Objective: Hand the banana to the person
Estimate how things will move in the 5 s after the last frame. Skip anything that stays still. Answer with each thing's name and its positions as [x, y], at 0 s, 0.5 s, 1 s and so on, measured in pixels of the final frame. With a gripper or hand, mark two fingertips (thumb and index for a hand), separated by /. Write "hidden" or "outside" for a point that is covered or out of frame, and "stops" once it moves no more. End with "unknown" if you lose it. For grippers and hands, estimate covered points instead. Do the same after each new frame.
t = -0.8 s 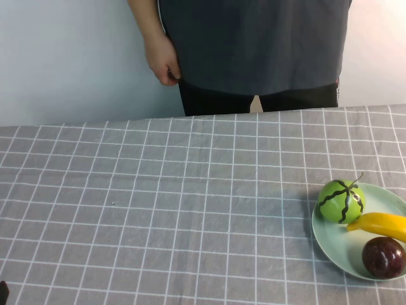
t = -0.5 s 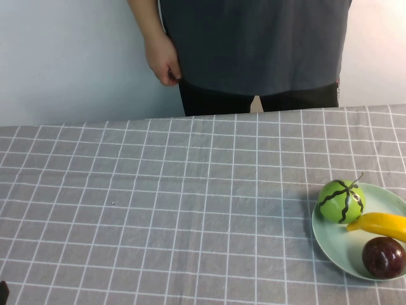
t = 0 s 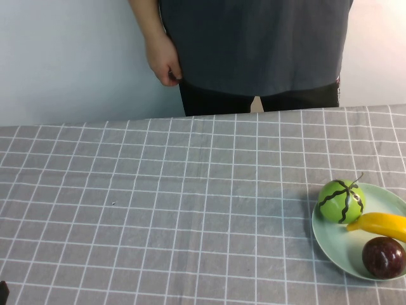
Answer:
yellow banana: [391, 227] [391, 227] [391, 227] [391, 227] [391, 227] [391, 227] [391, 227] [391, 227] [391, 224] [398, 186] [387, 131]
small green striped watermelon: [341, 201] [341, 201] [341, 201] [341, 201] [341, 201] [341, 201] [341, 201] [341, 201] [343, 200] [356, 197] [368, 194]
person's hand: [180, 78]/[176, 83] [180, 78]/[177, 82] [181, 78]/[177, 82] [181, 78]/[177, 83] [181, 78]/[177, 83] [181, 79]/[177, 83] [181, 78]/[177, 83] [181, 79]/[177, 83] [181, 79]/[177, 83] [181, 80]/[177, 84] [202, 61]/[201, 78]

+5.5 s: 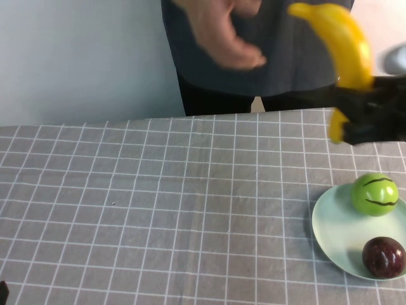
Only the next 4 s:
yellow banana: [344, 56] [306, 63] [286, 66] [275, 68] [264, 69] [262, 68] stops
person's hand: [258, 9]/[264, 61] [290, 21]/[274, 65] [292, 25]/[269, 67] [277, 25]/[256, 68] [260, 32]/[240, 68] [250, 35]/[232, 68] [249, 33]/[230, 69] [249, 32]/[233, 68] [247, 30]/[233, 66]
robot's right gripper: [343, 97]/[365, 89] [295, 102]/[314, 95] [295, 98]/[314, 90] [315, 90]/[351, 75] outside outside outside outside outside

